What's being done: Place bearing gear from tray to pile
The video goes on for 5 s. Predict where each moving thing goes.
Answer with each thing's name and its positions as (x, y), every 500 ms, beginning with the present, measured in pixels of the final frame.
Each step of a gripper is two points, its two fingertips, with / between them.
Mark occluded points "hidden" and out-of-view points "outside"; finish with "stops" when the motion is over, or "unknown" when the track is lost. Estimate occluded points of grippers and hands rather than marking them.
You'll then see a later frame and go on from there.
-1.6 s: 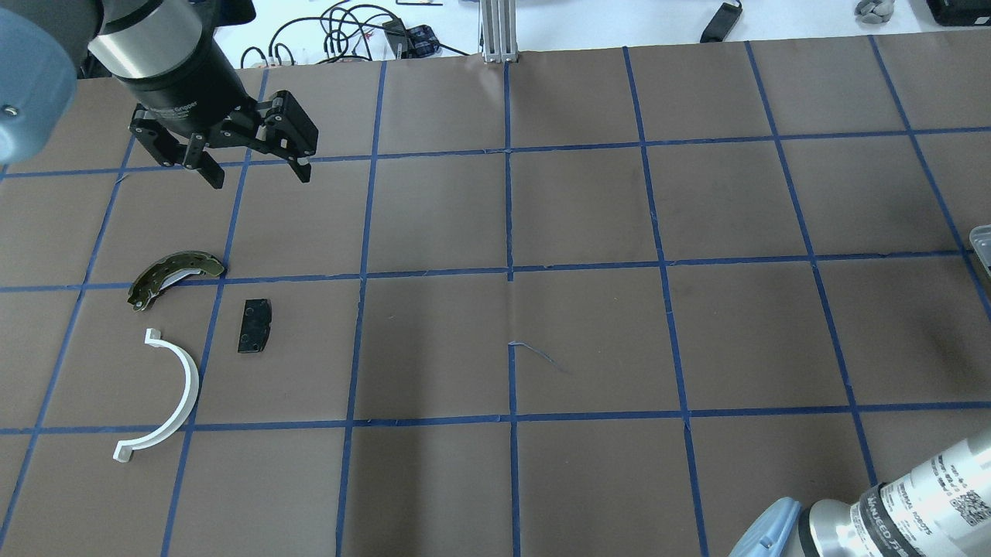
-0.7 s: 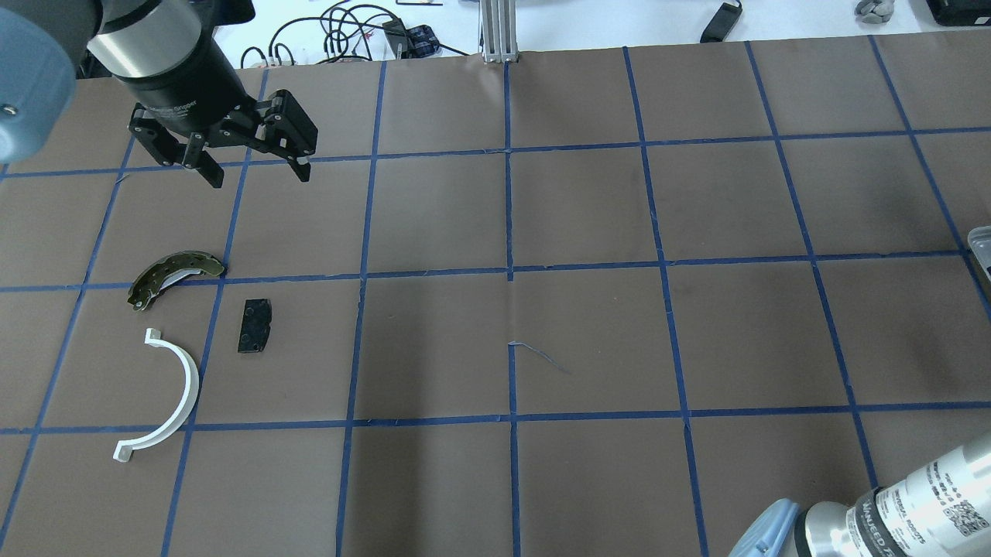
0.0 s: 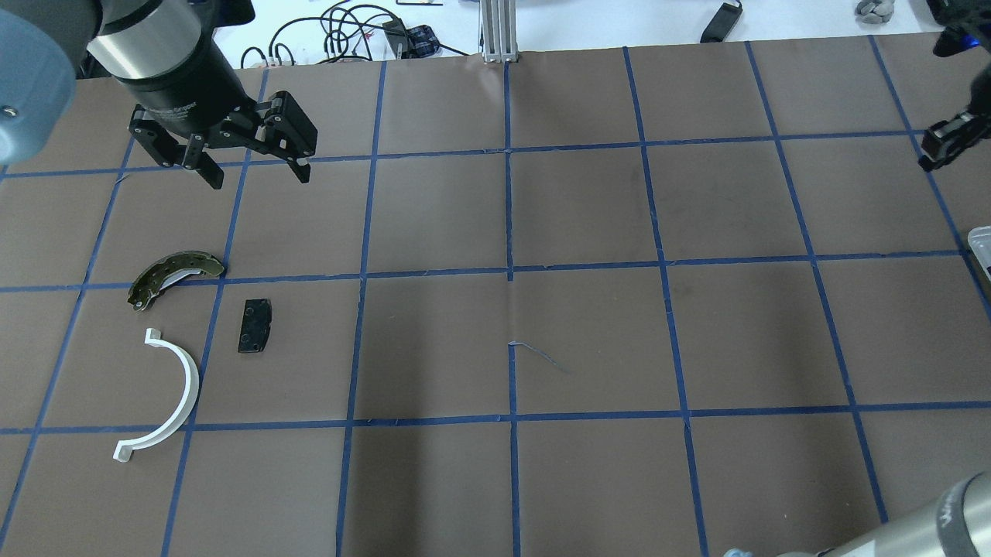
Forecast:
robot's left gripper: (225, 182)/(305, 176) (226, 183)/(305, 177) (226, 184)/(305, 177) (226, 184)/(305, 178) (228, 182)/(305, 180) (250, 201)/(324, 197) (336, 220)/(402, 217) (421, 276)/(479, 275) (430, 310)/(483, 310) (437, 304)/(484, 303) (452, 302)/(470, 302)
robot's right gripper: (938, 166)/(953, 160) (755, 166)/(772, 163) (570, 218)/(586, 218) (480, 280)/(495, 280) (467, 305)/(495, 306) (475, 285)/(531, 278) (558, 236)/(612, 217) (607, 221)/(661, 201) (635, 201)/(690, 191) (729, 184)/(784, 165) (887, 204)/(934, 175)

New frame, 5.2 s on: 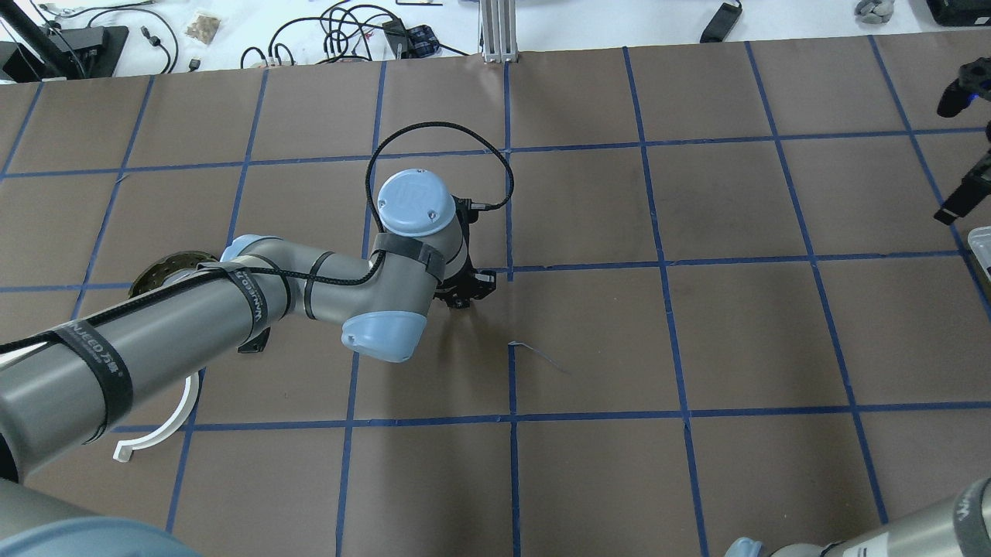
small black bearing gear: (452, 302) (409, 283) (308, 284) (230, 310) (221, 337) stops
robot's left gripper: (452, 301)/(466, 300) (407, 280)/(421, 280) (300, 279)/(314, 280) (226, 307)/(239, 310) (218, 338)/(231, 341) (202, 326)/(227, 332) (179, 295)/(232, 307) (211, 231)/(274, 239) (264, 186)/(342, 192) (288, 179)/(365, 180) (288, 180)/(366, 181)
robot's right gripper: (944, 216)/(982, 180) outside outside outside outside outside outside outside outside outside outside

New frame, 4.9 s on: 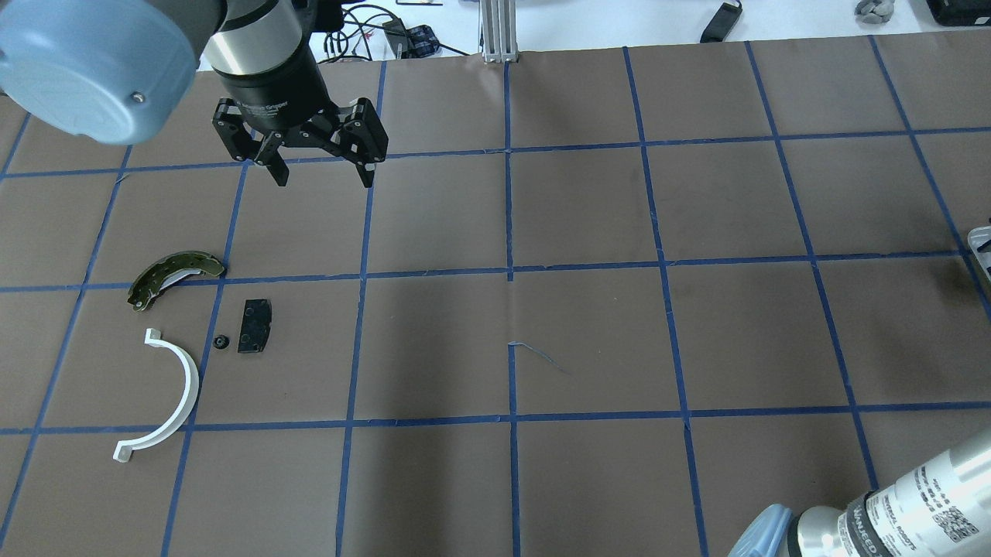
small black bearing gear: hidden hidden hidden hidden hidden hidden (780, 248) (646, 258) (530, 293) (513, 309) (495, 324)
robot's right gripper: outside outside outside outside outside (970, 257)/(975, 245) (789, 247)/(801, 238) (647, 255)/(662, 250) (520, 295)/(535, 293) (474, 321)/(490, 319) (482, 288)/(533, 280)

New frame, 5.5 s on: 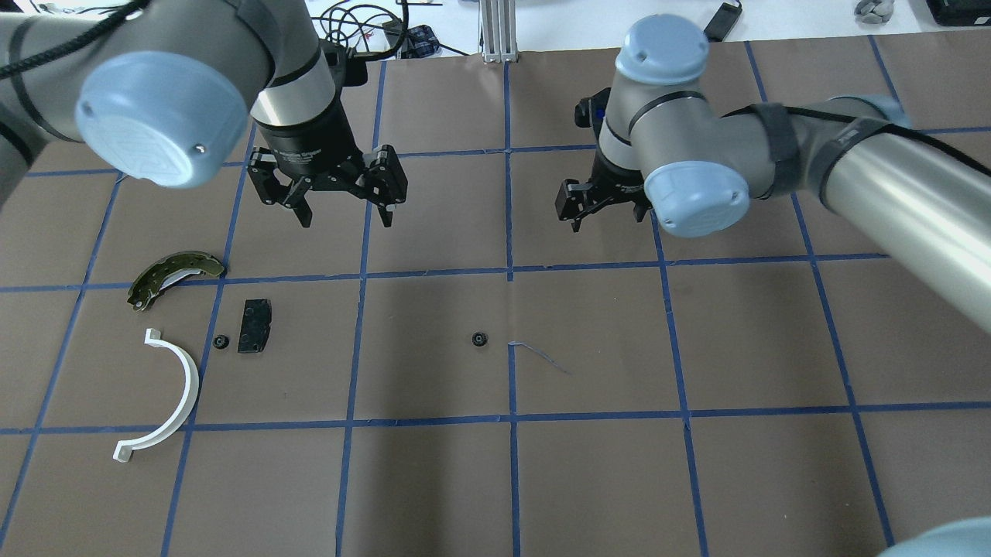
small black bearing gear: (478, 339) (478, 339) (478, 339) (478, 339) (478, 338) (478, 338) (478, 337) (445, 323) (371, 301) (257, 291) (228, 296)
robot's left gripper: (314, 222)/(387, 221) (395, 281)/(458, 280) (440, 334)/(498, 331) (454, 350)/(510, 347) (455, 344)/(510, 342) (454, 341)/(505, 339) (474, 338)/(488, 337) (455, 321)/(469, 320) (369, 301)/(384, 300) (253, 291)/(266, 291) (227, 294)/(239, 294)
robot's right gripper: (577, 225)/(635, 217) (639, 170)/(708, 159) (668, 138)/(745, 120) (674, 149)/(753, 131) (697, 163)/(779, 149) (712, 147)/(798, 140) stops

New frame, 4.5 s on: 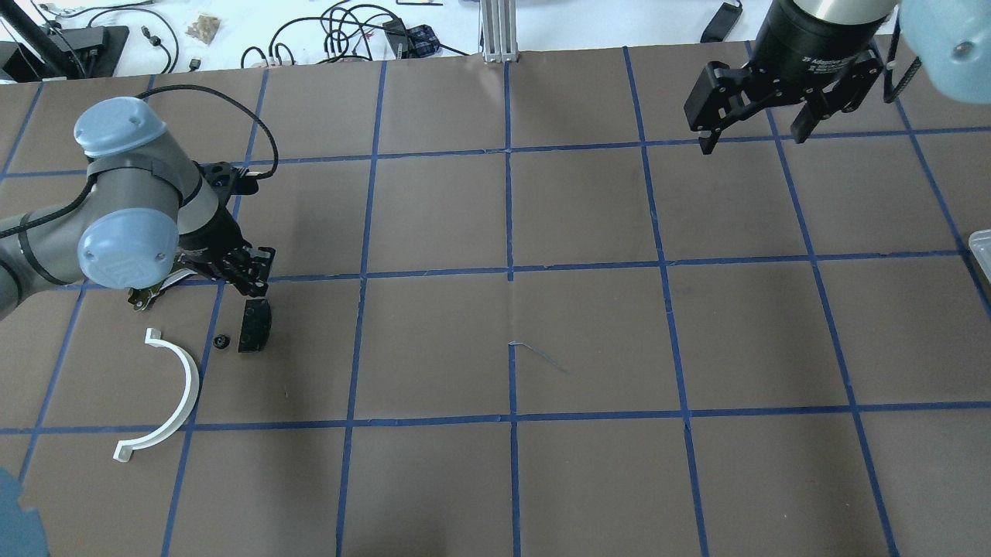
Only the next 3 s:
small black bearing gear: (252, 291) (228, 296) (226, 301) stops
robot's left gripper: (250, 291)/(264, 291) (226, 294)/(239, 294) (220, 299)/(233, 300) (207, 301)/(240, 303) (195, 264)/(250, 265) (210, 191)/(282, 187) (227, 191)/(306, 188)

